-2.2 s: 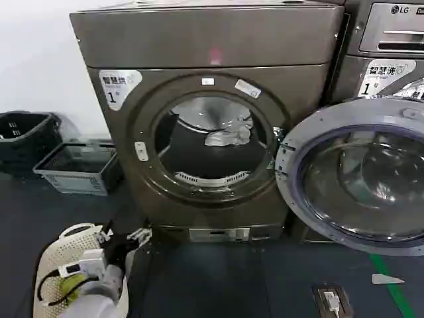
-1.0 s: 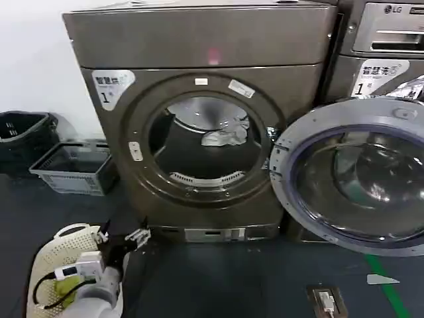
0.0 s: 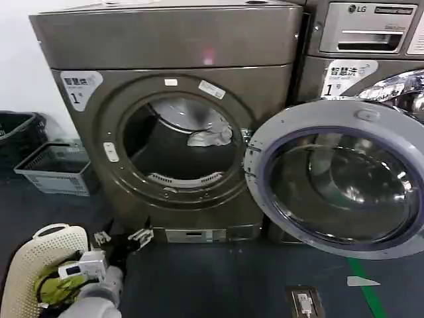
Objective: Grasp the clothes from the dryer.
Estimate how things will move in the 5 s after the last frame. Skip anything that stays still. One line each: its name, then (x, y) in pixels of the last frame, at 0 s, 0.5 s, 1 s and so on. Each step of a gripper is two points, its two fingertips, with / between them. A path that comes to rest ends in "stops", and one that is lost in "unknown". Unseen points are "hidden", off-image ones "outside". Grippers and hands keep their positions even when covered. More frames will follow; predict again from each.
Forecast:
light grey garment: (211, 134) (207, 134) (205, 134) (205, 136) (204, 142) (203, 148) (203, 153) (202, 159) (202, 165) (201, 173) hidden

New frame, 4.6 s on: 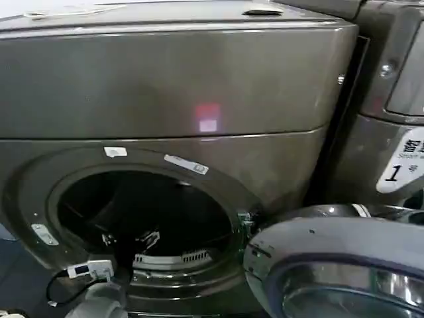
robot's left gripper: (124, 219)/(152, 217) (125, 219)/(153, 217) (126, 219)/(153, 218) (131, 215)/(158, 214) (141, 198)/(165, 197) (148, 164)/(170, 163) (158, 144)/(177, 144) (169, 138)/(187, 144) (186, 135)/(194, 152) (184, 151)/(186, 169) (187, 162)/(189, 180)

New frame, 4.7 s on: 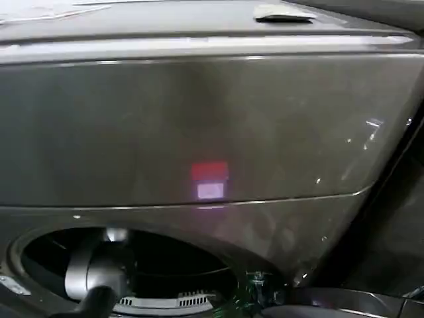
robot's left gripper: (184, 154)/(185, 172) (189, 167)/(191, 185) (186, 177)/(189, 194) (184, 181)/(187, 198) (184, 184)/(188, 200) (186, 193)/(186, 195) (185, 194)/(185, 194) (187, 190)/(187, 190) (196, 157)/(196, 157) (178, 120)/(178, 120) (160, 111)/(160, 111)

